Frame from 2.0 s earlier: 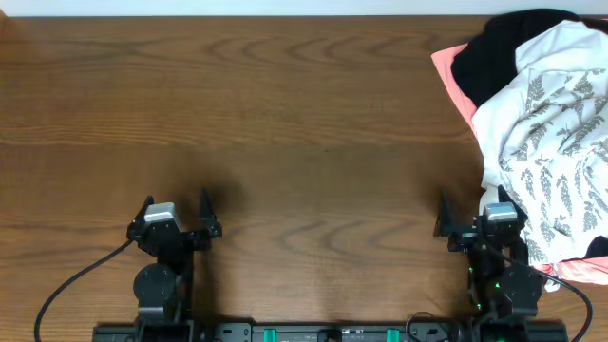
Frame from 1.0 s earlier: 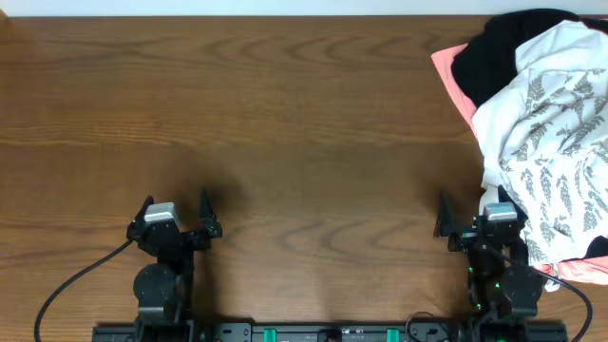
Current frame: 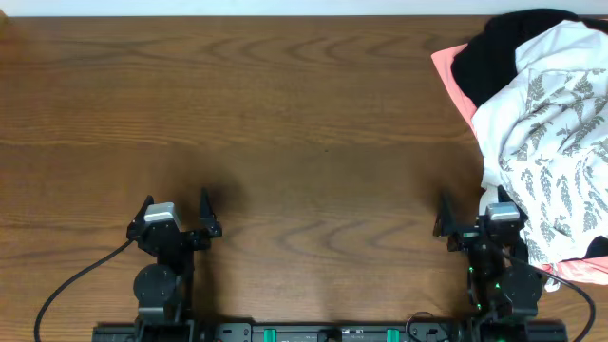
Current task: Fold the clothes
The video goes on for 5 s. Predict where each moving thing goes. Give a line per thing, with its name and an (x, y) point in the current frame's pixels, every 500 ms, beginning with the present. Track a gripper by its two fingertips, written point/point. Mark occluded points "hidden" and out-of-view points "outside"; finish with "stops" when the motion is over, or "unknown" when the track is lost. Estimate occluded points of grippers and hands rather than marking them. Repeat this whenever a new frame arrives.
white fern-print dress: (561, 157) (561, 157) (561, 157) (561, 157) (561, 157) (548, 134) (535, 111) (490, 120) (457, 128) (439, 130) (427, 132)
robot's left gripper: (152, 197)/(203, 190) (162, 204)/(211, 199) (154, 196)/(207, 189) (156, 189)/(208, 183) (156, 189)/(208, 183) (155, 187)/(208, 181) stops
robot's right gripper: (442, 191)/(495, 187) (458, 191)/(511, 195) (457, 194)/(511, 199) (511, 194)/(564, 218) (507, 209)/(554, 229) (529, 214)/(529, 214) (529, 65)/(529, 65) (347, 71)/(347, 71) (256, 106)/(256, 106) (245, 102)/(267, 86) (345, 109)/(375, 97)

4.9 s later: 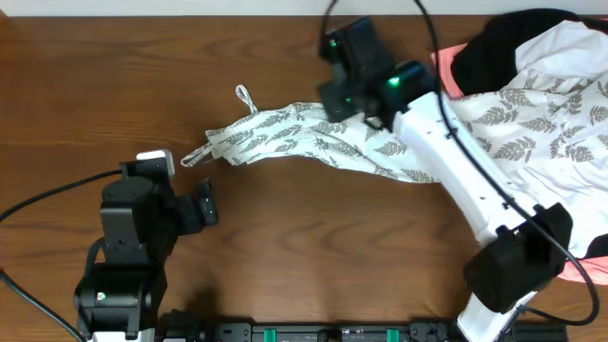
white fern-print dress: (427, 132) (427, 132) (427, 132) (419, 140) (414, 147) (411, 154) (409, 161) (394, 161) (329, 165) (298, 165) (299, 154)
robot's left gripper: (156, 187)/(208, 180) (185, 151)/(230, 147) (219, 149)/(243, 145) (212, 126)/(213, 126) (81, 157)/(82, 156) (171, 179)/(192, 168) (213, 205)/(230, 192) (213, 154)/(214, 154) (116, 139)/(117, 139) (100, 127)/(101, 126) (77, 105)/(97, 86)
robot's right gripper: (328, 102)/(356, 90) (404, 116)/(442, 110) (434, 112)/(475, 109) stops

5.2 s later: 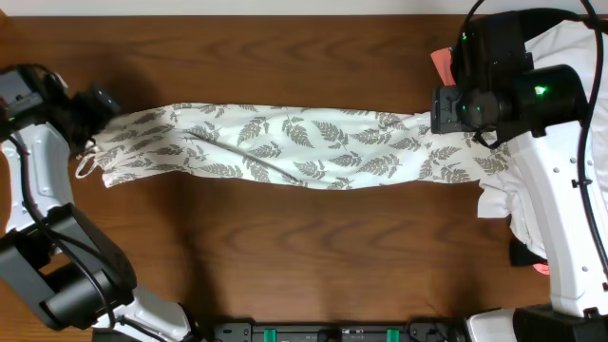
white fern-print dress: (300, 147) (300, 147) (300, 147) (300, 147) (298, 148) (279, 156) (255, 166) (255, 166) (256, 167) (262, 168) (263, 170)
robot's left gripper: (91, 138)/(121, 106) (114, 193)/(148, 164) (99, 190)/(133, 161) (107, 187)/(137, 161) (127, 173)/(127, 172) (60, 183)/(60, 182) (49, 198)/(50, 198) (51, 201)/(51, 200) (53, 203)/(54, 202) (54, 202)/(55, 202) (49, 212)/(61, 191)
robot's right gripper: (437, 111)/(477, 109) (436, 112)/(478, 109) (437, 113)/(478, 111) (437, 113)/(478, 111) (437, 114)/(478, 111) (435, 109)/(475, 107) (431, 120)/(471, 118) (399, 130)/(432, 127) (391, 165)/(420, 162) (410, 165)/(440, 170) (409, 162)/(441, 168)

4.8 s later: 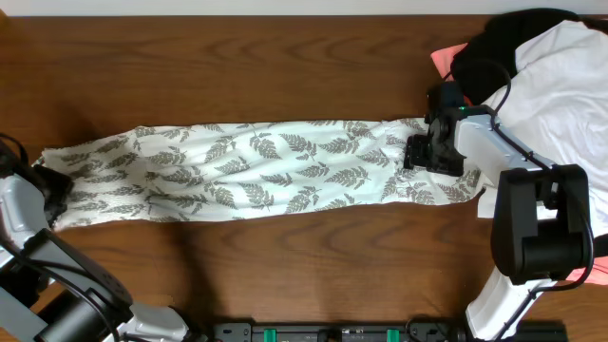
white fern-print dress: (263, 170) (263, 170) (263, 170) (263, 169) (263, 168) (263, 166) (264, 163) (264, 160) (248, 162) stops
robot's left gripper: (48, 212)/(60, 192) (82, 179)/(94, 162) (171, 149)/(188, 141) (202, 153)/(220, 149) (206, 157)/(225, 153) stops
robot's right gripper: (410, 164)/(441, 169) (407, 153)/(440, 159) (418, 131)/(457, 140) (423, 151)/(459, 162) (419, 140)/(455, 152) (422, 144)/(424, 145) (436, 135)/(436, 135) (413, 109)/(413, 109) (325, 150)/(338, 142) (345, 141)/(354, 137) (347, 156)/(355, 154)

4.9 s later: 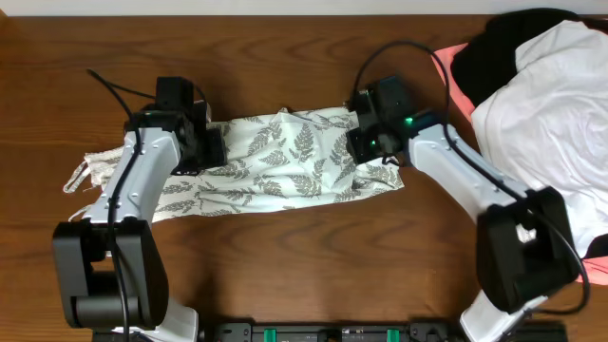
white fern-print dress: (245, 163) (245, 163) (245, 163) (245, 163) (262, 172) (266, 174) (266, 174) (266, 174) (265, 173) (256, 175) (238, 178)
robot's left gripper: (206, 160)/(225, 156) (206, 160)/(225, 157) (204, 161)/(227, 156) (194, 169)/(229, 162) (158, 181)/(195, 165) (120, 186)/(158, 165) (101, 198)/(136, 173) (125, 204)/(151, 183) (145, 184)/(146, 184) (105, 162)/(106, 161) (86, 171)/(87, 170)
robot's right gripper: (348, 149)/(357, 146) (334, 174)/(340, 172) (347, 135)/(359, 131) (356, 154)/(369, 151) (374, 177)/(389, 175) (376, 179)/(391, 176) (376, 179)/(391, 176) (376, 179)/(391, 177) (377, 179)/(391, 177) (386, 154)/(404, 151) (406, 147)/(426, 145)

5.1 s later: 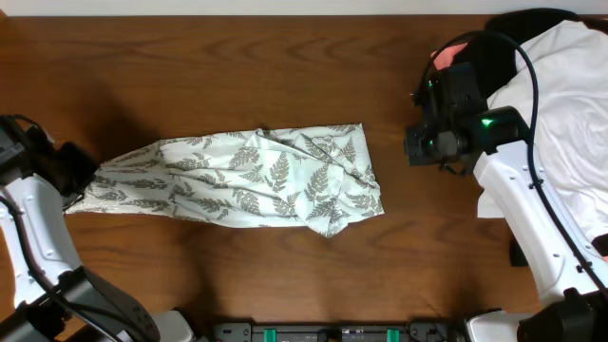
white fern-print dress: (236, 179) (261, 179) (282, 181) (282, 181) (282, 181) (282, 181) (282, 181) (282, 181) (286, 181) stops
robot's left gripper: (87, 170)/(88, 169) (181, 132)/(182, 132) (285, 169)/(286, 170) (290, 151)/(295, 154) (282, 142)/(310, 150) (270, 151)/(308, 164) (252, 173)/(297, 186) (264, 193)/(297, 204) (280, 175)/(281, 176) (296, 147)/(297, 147) (299, 161)/(322, 163)

